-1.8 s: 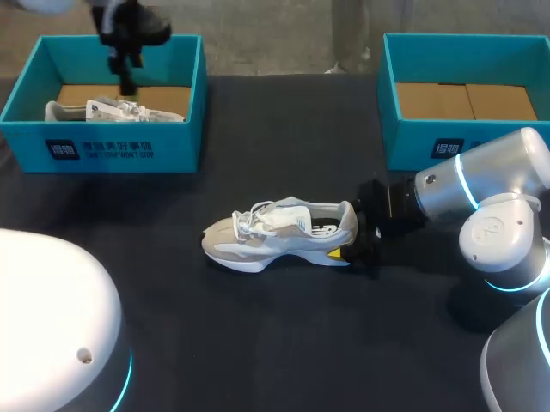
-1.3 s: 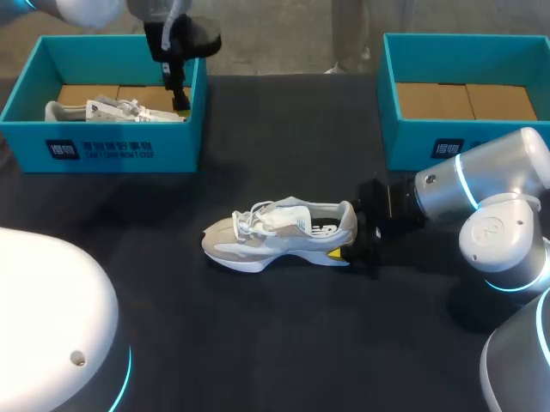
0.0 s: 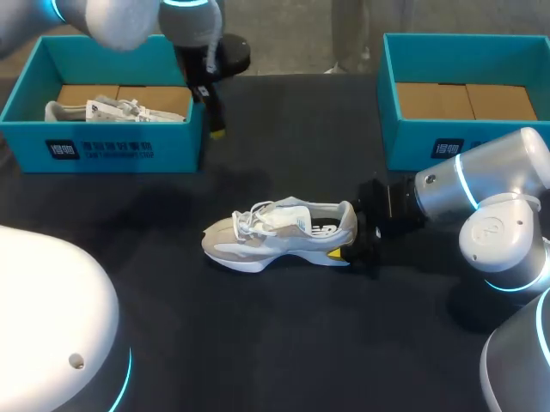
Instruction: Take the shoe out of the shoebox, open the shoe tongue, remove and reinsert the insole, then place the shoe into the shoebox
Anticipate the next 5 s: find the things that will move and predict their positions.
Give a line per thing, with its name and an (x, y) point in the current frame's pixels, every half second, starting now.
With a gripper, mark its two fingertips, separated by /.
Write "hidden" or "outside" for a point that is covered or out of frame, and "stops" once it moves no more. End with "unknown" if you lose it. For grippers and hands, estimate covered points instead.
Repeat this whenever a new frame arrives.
robot's left gripper: (200, 104)/(217, 133) (226, 135)/(257, 161) (230, 162)/(272, 182) (229, 162)/(270, 182) (251, 188)/(295, 200) (273, 208)/(318, 218) (274, 213)/(317, 225) (268, 216)/(310, 227) (253, 213)/(296, 222) (253, 210)/(278, 212) (253, 202)/(263, 202)

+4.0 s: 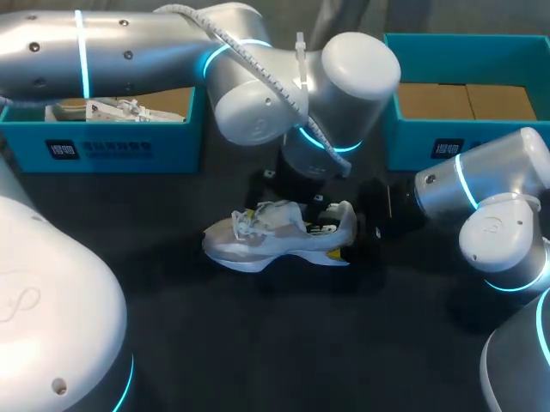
robot's left gripper: (253, 213)/(296, 222) (253, 210)/(278, 212) (253, 202)/(263, 202) (257, 199)/(259, 199) (247, 201)/(248, 201) (240, 208)/(242, 208) (223, 222)/(234, 226) (208, 218)/(244, 230) (210, 198)/(247, 209) (223, 161)/(258, 173) (235, 158)/(256, 181)

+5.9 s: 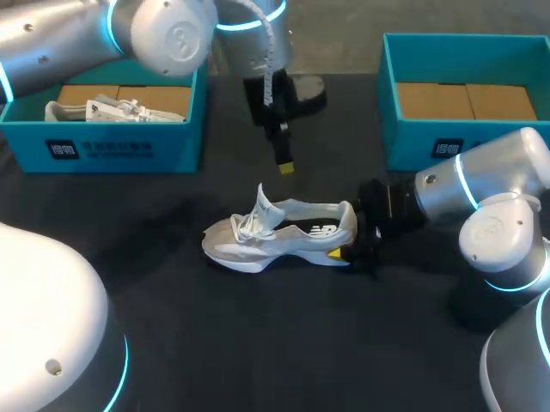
robot's left gripper: (285, 163)/(287, 170) (309, 197)/(309, 198) (313, 219)/(313, 220) (312, 221)/(312, 222) (312, 226)/(312, 227) (308, 237)/(308, 237) (310, 245)/(310, 245) (310, 242)/(307, 252) (308, 238)/(306, 253) (303, 240)/(303, 241) (299, 242)/(299, 244)

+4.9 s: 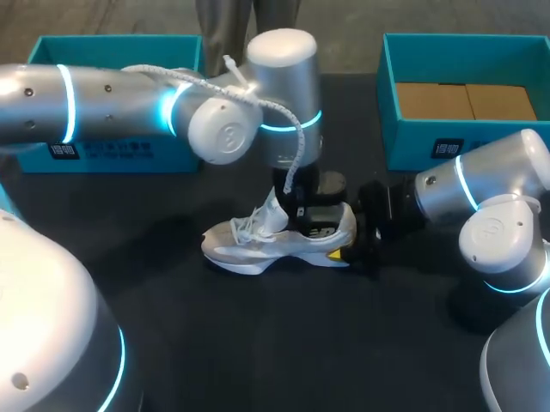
black and blue insole: (278, 239) (276, 237) (275, 232) (278, 226) (287, 221) (294, 217) (297, 219) stops
robot's left gripper: (301, 242)/(301, 243) (297, 240)/(296, 241) (291, 227)/(291, 228) (289, 219)/(288, 220) (294, 212)/(293, 213) (311, 204)/(310, 205) (320, 201)/(305, 215) (316, 200)/(292, 228) (313, 211)/(301, 226) (304, 214)/(304, 214) (290, 200)/(290, 200)

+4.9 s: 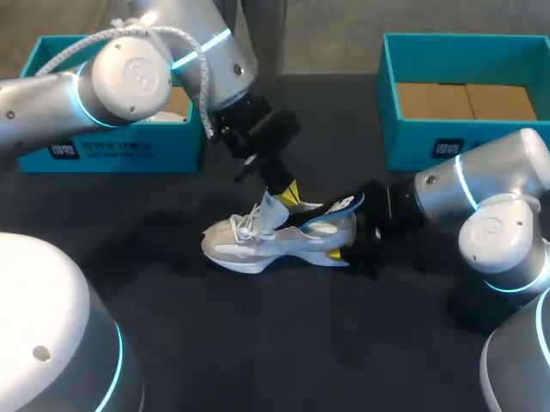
black and blue insole: (300, 220) (300, 220) (300, 220) (300, 220) (300, 220) (300, 220) (301, 218) (311, 213) (323, 199) (325, 195) (335, 183)
robot's left gripper: (293, 202)/(293, 203) (283, 196)/(283, 196) (293, 189)/(281, 214) (306, 193)/(302, 237) (308, 196)/(310, 241) (312, 192)/(315, 235) (317, 207)/(318, 224) (323, 211)/(323, 212) (336, 184)/(335, 186) (333, 178)/(333, 180) (335, 177)/(334, 179)

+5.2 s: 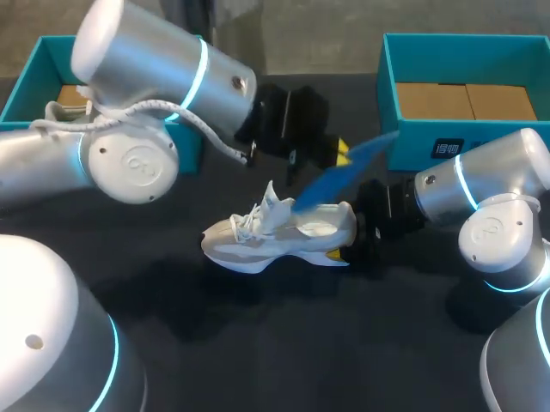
black and blue insole: (343, 174) (357, 125) (357, 94) (331, 88) (342, 101) (353, 125) (347, 123) stops
robot's left gripper: (348, 160)/(347, 162) (358, 110)/(358, 112) (348, 70)/(348, 72) (315, 38)/(314, 38) (327, 43)/(326, 43) (342, 82)/(341, 82) (335, 80)/(334, 80) stops
robot's right gripper: (329, 255)/(329, 224) (329, 255)/(329, 224) (329, 255)/(329, 224) (329, 255)/(329, 224) (329, 255)/(329, 224) (329, 255)/(329, 224) (329, 255)/(329, 224) (329, 255)/(329, 224) (330, 251)/(331, 215) (329, 248)/(330, 209) (333, 240)/(337, 201)

